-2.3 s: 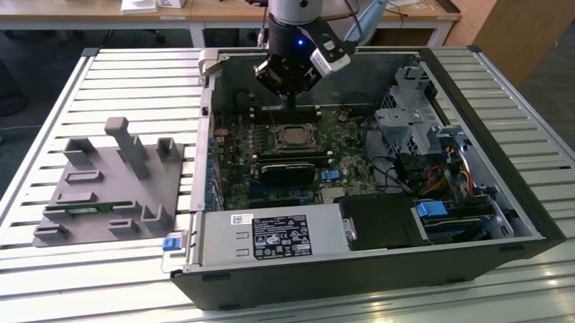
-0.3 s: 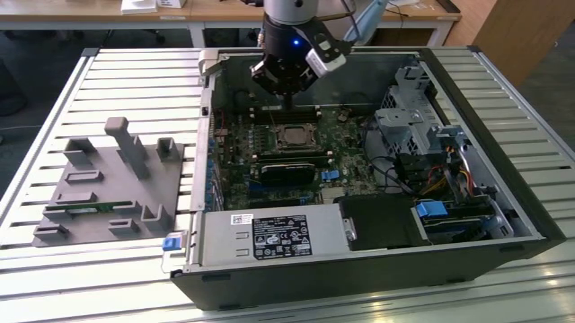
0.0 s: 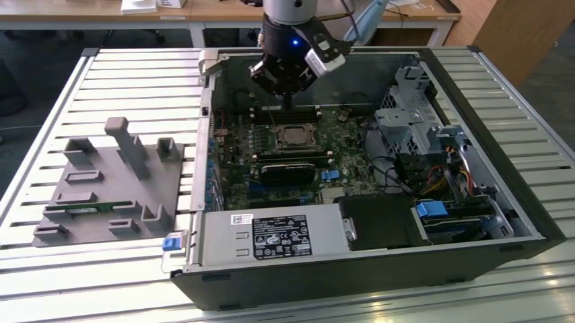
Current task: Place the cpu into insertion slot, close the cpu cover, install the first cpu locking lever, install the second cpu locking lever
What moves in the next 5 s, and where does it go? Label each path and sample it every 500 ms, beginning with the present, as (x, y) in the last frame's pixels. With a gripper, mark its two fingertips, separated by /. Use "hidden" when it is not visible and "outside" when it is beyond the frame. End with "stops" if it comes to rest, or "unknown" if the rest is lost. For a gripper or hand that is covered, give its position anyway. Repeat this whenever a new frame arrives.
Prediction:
gripper: (286, 112)/(286, 112) (285, 112)/(284, 112) (284, 112)/(284, 112) (283, 112)/(283, 112) (282, 112)/(282, 112) (281, 112)/(281, 112) (279, 112)/(279, 112) (276, 113)/(275, 113) (274, 114)/(273, 114) (270, 116)/(269, 116) (268, 117)/(268, 117)

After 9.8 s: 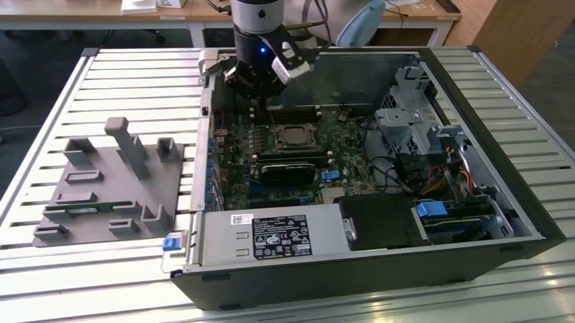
metal cpu locking lever: (272, 118) (272, 118) (272, 118) (272, 118) (273, 117) (274, 117) (274, 117) (275, 117) (278, 116) (290, 118) (290, 118)
gripper: (262, 115)/(262, 115) (262, 115)/(262, 115) (263, 114)/(263, 114) (265, 113)/(265, 113) (267, 113)/(267, 113) (268, 113)/(268, 113) (269, 114)/(269, 114) (272, 114)/(271, 114) (276, 114)/(276, 114) (283, 114)/(282, 114) (286, 114)/(285, 114)

